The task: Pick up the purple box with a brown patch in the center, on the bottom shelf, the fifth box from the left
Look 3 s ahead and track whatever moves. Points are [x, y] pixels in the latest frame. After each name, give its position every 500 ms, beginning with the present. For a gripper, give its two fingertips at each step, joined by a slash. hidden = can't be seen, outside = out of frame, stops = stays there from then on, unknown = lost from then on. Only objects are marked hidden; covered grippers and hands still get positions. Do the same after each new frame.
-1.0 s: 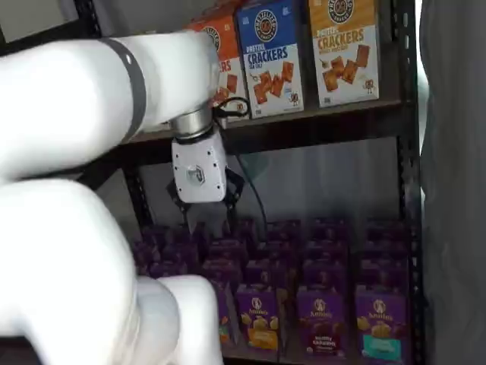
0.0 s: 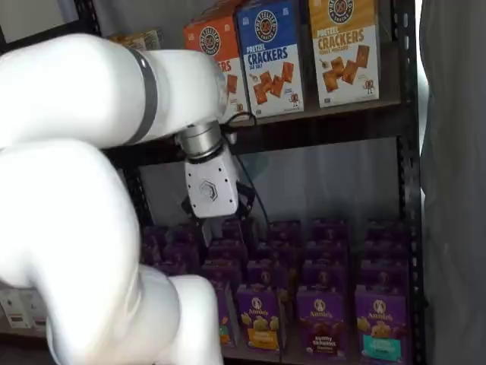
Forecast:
gripper: [210, 239]/[246, 235] [224, 259]/[258, 257] [235, 285]/[269, 285] [244, 302]/[277, 303] [258, 312]/[290, 312] [267, 313]/[298, 314] [276, 307]/[307, 307]

